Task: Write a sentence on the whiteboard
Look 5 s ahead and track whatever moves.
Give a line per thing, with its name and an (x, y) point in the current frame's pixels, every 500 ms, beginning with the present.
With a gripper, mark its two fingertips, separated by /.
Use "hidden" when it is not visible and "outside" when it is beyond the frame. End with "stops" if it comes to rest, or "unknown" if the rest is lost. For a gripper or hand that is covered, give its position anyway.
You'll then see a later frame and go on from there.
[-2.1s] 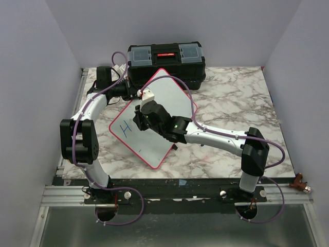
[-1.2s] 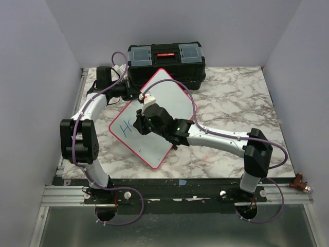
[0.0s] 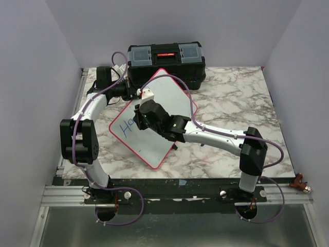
whiteboard marker: (139, 119) (140, 118) (142, 114) (142, 115) (144, 120) (149, 125) (145, 121) (142, 117) (143, 115) (146, 117) (147, 120)
robot's right gripper: (134, 118)/(136, 118) (136, 117)/(138, 117) (137, 113)/(139, 113) (137, 114)/(138, 114) (139, 118)/(140, 118) (147, 126)/(148, 126) (141, 118)/(142, 118) (139, 115)/(140, 115) (139, 113)/(141, 113) (142, 116)/(144, 115) (143, 119)/(144, 119)

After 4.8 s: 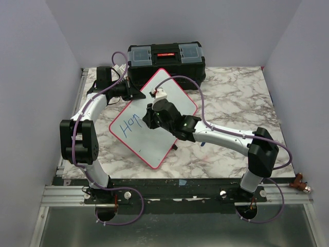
whiteboard marker: (148, 119) (147, 118) (152, 115) (161, 117) (161, 115) (159, 116) (159, 115) (159, 117) (159, 118) (156, 117) (152, 115)
robot's right gripper: (144, 119)/(145, 118) (141, 120)/(142, 119) (151, 108)/(153, 107) (158, 114)/(159, 113) (158, 113)/(159, 112) (156, 114)/(157, 113) (155, 114)/(156, 113) (156, 115)/(157, 115) (155, 116)/(156, 116) (151, 115)/(152, 114) (148, 114)/(149, 114)

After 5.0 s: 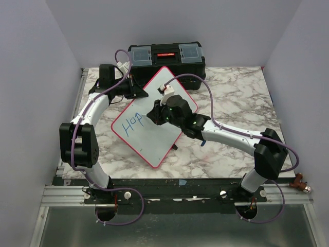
whiteboard marker: (152, 115) (151, 111) (151, 113) (153, 109) (156, 103) (160, 103) (160, 106) (156, 103) stops
robot's right gripper: (148, 114)/(149, 114) (147, 109)/(148, 109) (146, 111)/(148, 111) (149, 115)/(150, 115) (151, 99)/(153, 98) (160, 102)/(162, 102) (157, 105)/(158, 105) (152, 100)/(153, 100) (152, 102)/(153, 101) (155, 109)/(156, 109) (152, 102)/(153, 101)

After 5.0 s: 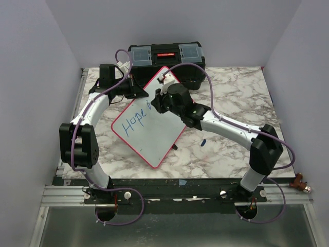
whiteboard marker: (155, 103) (156, 100) (161, 107) (164, 108) (164, 99) (161, 99) (161, 99) (161, 100) (162, 99) (162, 97) (161, 97)
robot's right gripper: (152, 102)/(153, 101) (153, 99)/(154, 98) (158, 106)/(159, 106) (161, 106)/(162, 105) (161, 96)/(162, 95) (158, 97)/(159, 97) (158, 98)/(159, 97) (158, 98)/(159, 98) (159, 98)/(160, 98) (159, 96)/(160, 96) (158, 95)/(159, 95)

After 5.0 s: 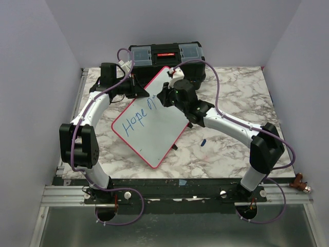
whiteboard marker: (161, 97) (162, 99) (162, 102) (167, 97) (171, 94) (176, 100) (176, 102) (172, 99) (171, 95) (172, 97) (173, 99)
robot's right gripper: (158, 96)/(159, 95) (157, 97)/(158, 97) (158, 101)/(160, 101) (163, 95)/(164, 94) (169, 89)/(170, 88) (173, 99)/(174, 98) (174, 100)/(175, 99) (169, 96)/(170, 96) (168, 92)/(169, 92) (169, 98)/(171, 97) (170, 99)/(171, 98)

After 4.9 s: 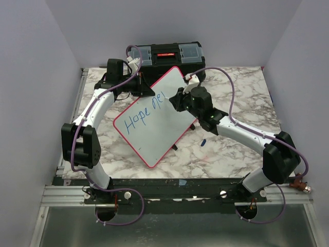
whiteboard marker: (174, 101) (172, 94) (174, 89) (179, 89) (179, 93) (178, 97) (176, 95) (174, 92) (175, 88) stops
robot's right gripper: (170, 99)/(171, 99) (168, 91)/(169, 91) (169, 88)/(170, 88) (178, 88)/(180, 88) (178, 94)/(179, 94) (175, 95)/(177, 95) (174, 95)/(175, 94) (171, 89)/(172, 88) (174, 87)/(175, 86) (172, 84)/(173, 84) (170, 88)/(171, 88)

